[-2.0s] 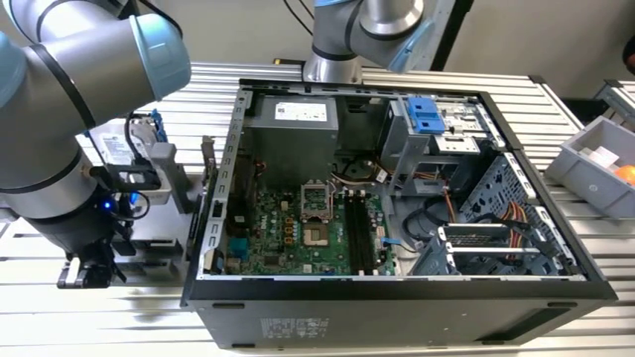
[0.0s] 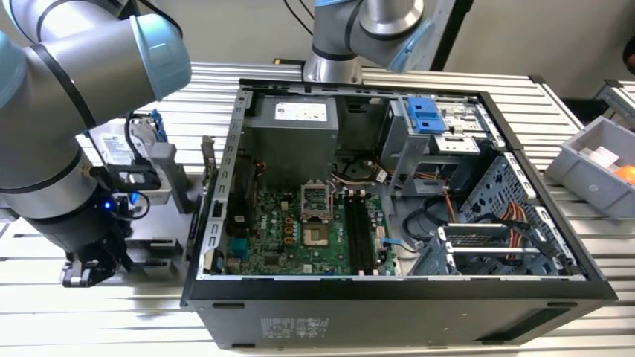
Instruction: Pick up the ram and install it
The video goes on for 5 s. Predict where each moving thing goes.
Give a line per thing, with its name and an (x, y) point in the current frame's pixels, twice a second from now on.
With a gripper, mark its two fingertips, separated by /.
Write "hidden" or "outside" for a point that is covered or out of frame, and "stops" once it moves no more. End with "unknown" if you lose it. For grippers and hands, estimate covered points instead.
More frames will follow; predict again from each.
RAM stick: (119, 267) (119, 266) (118, 265) (117, 263) (115, 262) (113, 260) (112, 258) (110, 256) (109, 254) (106, 250) (104, 248)
gripper: (122, 268)/(122, 268) (122, 268)/(122, 268) (121, 267)/(121, 267) (119, 265)/(119, 265) (118, 263)/(118, 263) (116, 261)/(116, 261) (114, 259)/(114, 259) (113, 257)/(113, 257) (111, 255)/(111, 255) (108, 251)/(108, 251) (106, 248)/(106, 248)

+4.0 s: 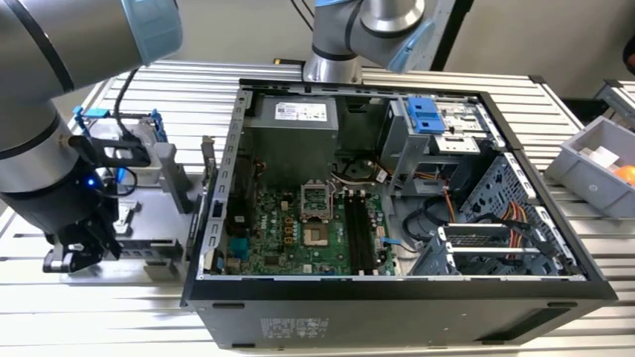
RAM stick: (109, 254) (106, 250) (104, 248) (103, 246) (101, 244) (99, 241) (97, 239) (95, 237) (93, 234) (91, 231) (89, 229)
gripper: (111, 255)/(111, 255) (108, 251)/(108, 251) (106, 248)/(106, 248) (104, 246)/(104, 246) (102, 244)/(102, 244) (100, 241)/(100, 241) (98, 239)/(98, 239) (96, 237)/(96, 237) (94, 234)/(94, 234) (92, 232)/(92, 232) (89, 229)/(89, 229)

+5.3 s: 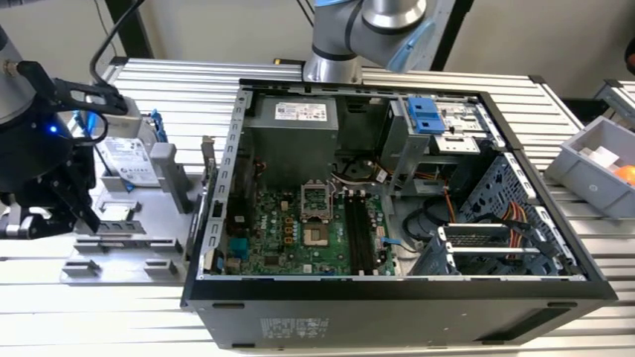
RAM stick: (87, 227) (85, 225) (83, 222) (81, 220) (79, 217) (77, 215) (75, 213) (73, 211) (70, 208) (68, 205) (66, 202)
gripper: (88, 227)/(88, 227) (86, 224)/(86, 224) (84, 222)/(84, 222) (82, 220)/(82, 220) (80, 217)/(80, 217) (78, 215)/(78, 215) (76, 213)/(76, 213) (74, 210)/(74, 210) (72, 208)/(72, 208) (70, 205)/(70, 205) (67, 201)/(67, 201)

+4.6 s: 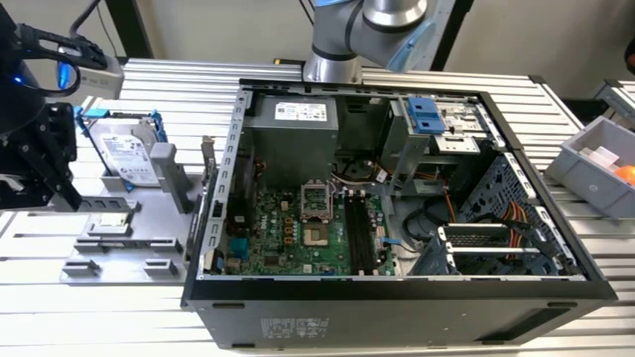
RAM stick: (67, 204) (65, 202) (64, 199) (61, 196) (60, 194) (58, 191) (57, 189) stops
gripper: (69, 204)/(69, 204) (66, 201)/(66, 201) (64, 198)/(64, 198) (61, 195)/(61, 195) (59, 193)/(59, 193) (57, 190)/(57, 190) (56, 188)/(56, 188) (55, 188)/(55, 188) (57, 188)/(57, 188) (57, 188)/(57, 188) (54, 184)/(54, 184)

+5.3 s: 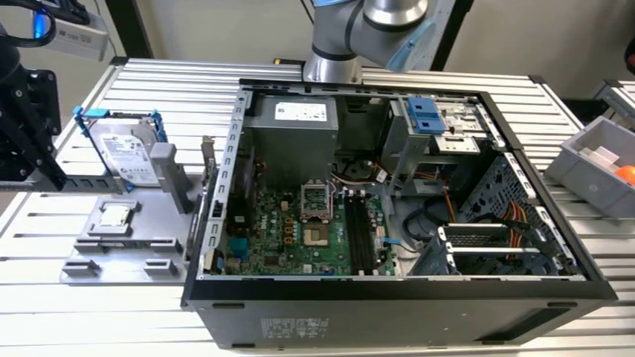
RAM stick: (55, 184) (56, 184) (59, 184) (64, 184) (71, 184) (79, 184) (88, 184) (91, 184) (93, 184) (100, 184) (108, 184)
gripper: (53, 183)/(53, 183) (56, 183)/(56, 183) (61, 183)/(61, 183) (67, 183)/(67, 183) (74, 183)/(74, 183) (83, 183)/(83, 183) (91, 183)/(91, 183) (95, 183)/(95, 183) (96, 183)/(96, 183) (104, 184)/(104, 184) (113, 184)/(113, 184)

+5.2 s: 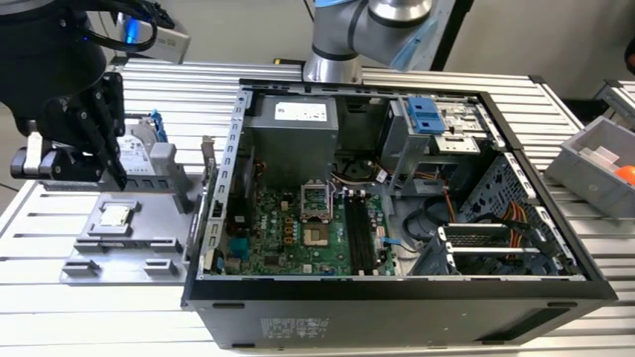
RAM stick: (111, 184) (117, 184) (123, 184) (130, 184) (137, 184) (147, 184) (156, 184) (165, 184) (174, 184) (182, 184) (189, 184)
gripper: (117, 184)/(117, 184) (124, 184)/(124, 184) (129, 184)/(129, 184) (136, 184)/(136, 184) (143, 184)/(143, 184) (153, 184)/(153, 184) (164, 184)/(164, 184) (173, 184)/(173, 184) (183, 184)/(183, 184) (191, 184)/(191, 184) (198, 184)/(198, 184)

